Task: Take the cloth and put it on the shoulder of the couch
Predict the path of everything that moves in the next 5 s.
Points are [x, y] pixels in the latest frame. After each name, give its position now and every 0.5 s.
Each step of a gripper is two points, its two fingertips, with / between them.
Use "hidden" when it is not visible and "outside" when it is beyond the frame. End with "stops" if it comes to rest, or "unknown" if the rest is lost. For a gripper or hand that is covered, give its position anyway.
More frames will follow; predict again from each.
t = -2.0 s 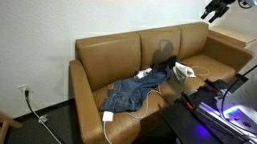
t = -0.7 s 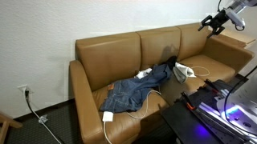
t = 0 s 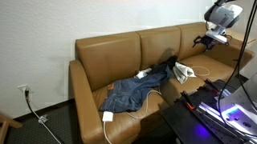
white cloth: [183, 72] [183, 72] [183, 72] [183, 72] [183, 72] [183, 72] [183, 72] [183, 72] [184, 71] [184, 67] [178, 59]
gripper: [203, 52]/[194, 48] [202, 50]/[193, 46] [200, 66]/[191, 61] [197, 68]/[188, 64] [194, 70]/[186, 66] [188, 71]/[180, 67] [190, 72]/[183, 69] [188, 72]/[185, 70] [188, 71]/[187, 71] [185, 59]/[185, 59] [183, 50]/[182, 50]

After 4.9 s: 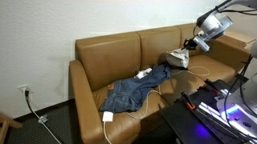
white cloth: [178, 58] [178, 60] [166, 64] [162, 69] [157, 73] [158, 86] [159, 86] [157, 73] [153, 59] [153, 57] [150, 65]
gripper: [183, 50]/[182, 50] [182, 51]/[182, 51] [169, 55]/[169, 55] [160, 59]/[159, 59] [159, 64]/[159, 63] [160, 77]/[160, 77] [161, 78]/[161, 78] [160, 62]/[159, 62] [157, 50]/[157, 50] [158, 47]/[158, 47] [154, 55]/[154, 55]

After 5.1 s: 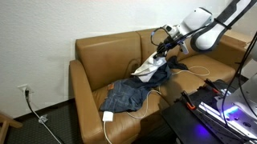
white cloth: [149, 68] [149, 67] [149, 65] [149, 65] [149, 66] [138, 72] [120, 72] [121, 76] [116, 76] [105, 60] [95, 44]
gripper: [153, 56]/[154, 57] [155, 54]/[156, 55] [156, 53]/[157, 54] [156, 52]/[156, 54] [157, 54]/[158, 55] [144, 60]/[145, 61] [122, 52]/[122, 54] [124, 60]/[125, 62] [120, 60]/[121, 62] [102, 26]/[103, 29] [94, 0]/[95, 3]

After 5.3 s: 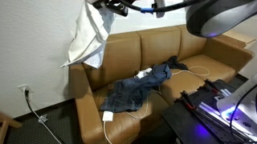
white cloth: [89, 36] [91, 45] [94, 54] [117, 97] [103, 91] [105, 81] [113, 82] [123, 87] [131, 96] [114, 96] [97, 96]
gripper: [94, 0]/[95, 3] [94, 0]/[95, 3] [95, 4]/[95, 6] [115, 73]/[117, 75] [104, 63]/[105, 65] [104, 54]/[105, 57] [109, 57]/[109, 59] [125, 66]/[126, 68] [132, 82]/[133, 83] [104, 75]/[104, 77] [98, 79]/[98, 81]

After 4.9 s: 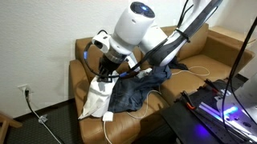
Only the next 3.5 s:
white cloth: [99, 96] [86, 96] [83, 96] [78, 90] [78, 90] [80, 92] stops
gripper: [98, 79]/[98, 81] [86, 78]/[86, 80] [82, 79]/[82, 80] [78, 73]/[77, 75] [78, 82]/[77, 83] [81, 82]/[79, 84] [92, 83]/[86, 91] [107, 69]/[100, 78]

